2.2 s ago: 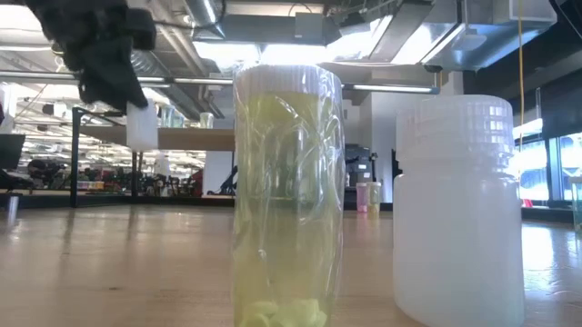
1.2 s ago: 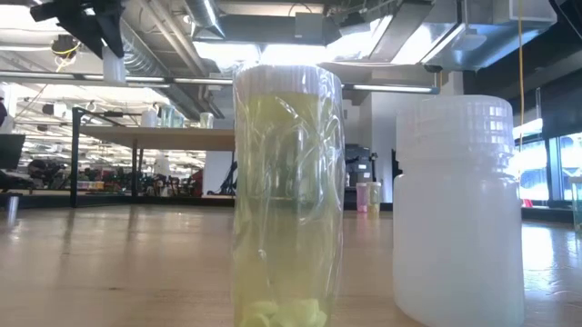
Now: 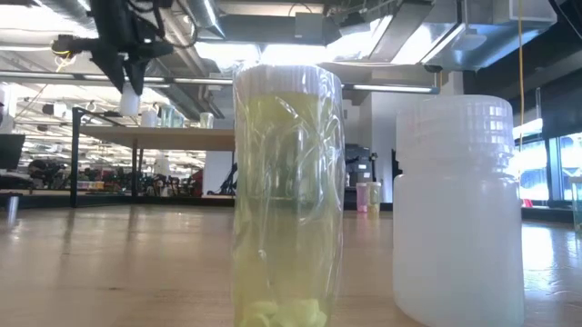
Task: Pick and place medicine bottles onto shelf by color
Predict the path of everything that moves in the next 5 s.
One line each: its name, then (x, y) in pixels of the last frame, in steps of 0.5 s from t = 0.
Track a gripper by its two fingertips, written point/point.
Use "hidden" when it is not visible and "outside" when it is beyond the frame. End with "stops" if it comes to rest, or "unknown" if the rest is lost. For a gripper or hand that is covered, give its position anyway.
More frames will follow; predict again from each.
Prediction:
white plastic bottle: (130, 99) (135, 114) stops
robot's left gripper: (128, 95)/(139, 96) (132, 111)/(143, 112) stops

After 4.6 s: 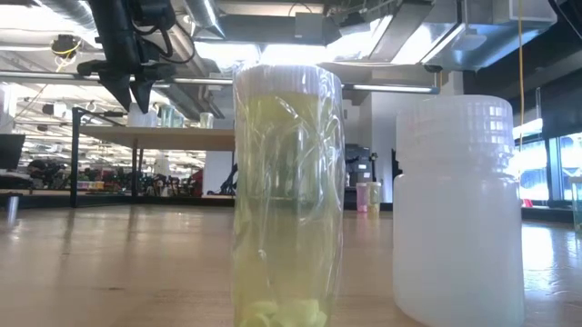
robot's left gripper: (133, 113)/(145, 114) (134, 113)/(147, 114) (133, 113)/(149, 113) (130, 110)/(151, 111) (137, 55)/(155, 50) (159, 15)/outside outside outside outside outside outside

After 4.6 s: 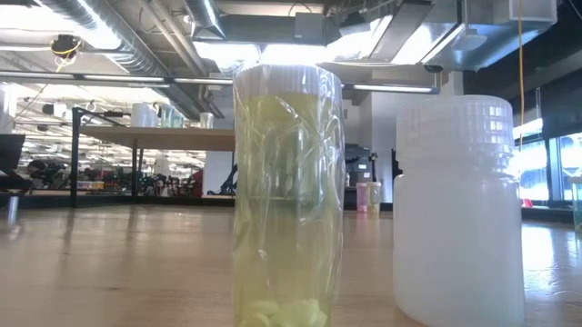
robot's left gripper: outside outside outside outside outside (265, 30)/outside (296, 60)/outside (300, 69)/outside (299, 145)/(325, 65) (299, 167)/(329, 111) (296, 169)/(324, 116)

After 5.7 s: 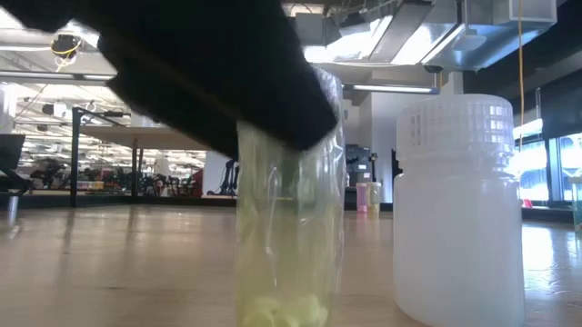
plastic-wrapped yellow pill bottle: (289, 200) (291, 200) (286, 187) (251, 120) (255, 15) (238, 9) (214, 35) (195, 71) (194, 91) (195, 97) (196, 103)
robot's left gripper: (299, 172)/(321, 136) (301, 184)/(317, 165) (301, 184)/(315, 167) (264, 111)/(268, 84) (257, 1)/outside outside (210, 47)/(220, 44) (191, 72)/(201, 72) (193, 98)/(203, 99) (194, 103)/(204, 103) (194, 103)/(204, 104)

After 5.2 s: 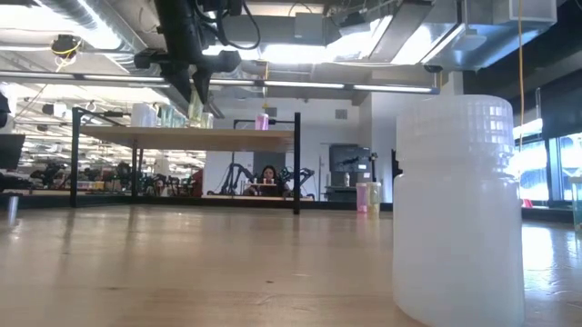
robot's left gripper: (195, 104)/(204, 104) (195, 104)/(205, 104) (199, 103)/(209, 103) (195, 109)/(205, 110) (194, 113)/(204, 113) (197, 114)/(207, 114) (196, 114)/(206, 114) (196, 116)/(206, 117) (196, 116)/(206, 117) (192, 116)/(209, 116) (193, 113)/(211, 113)

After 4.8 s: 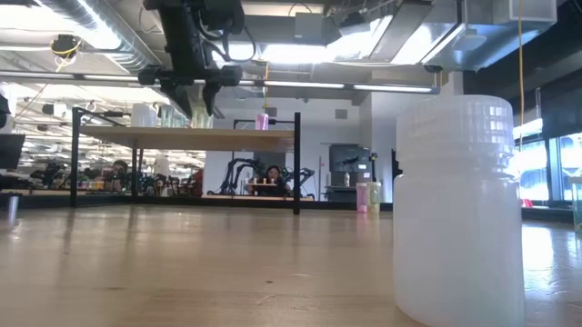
robot's left gripper: (192, 116)/(210, 116) (191, 91)/(210, 90) (198, 44)/(209, 42) outside outside outside outside outside outside outside (413, 49)/outside

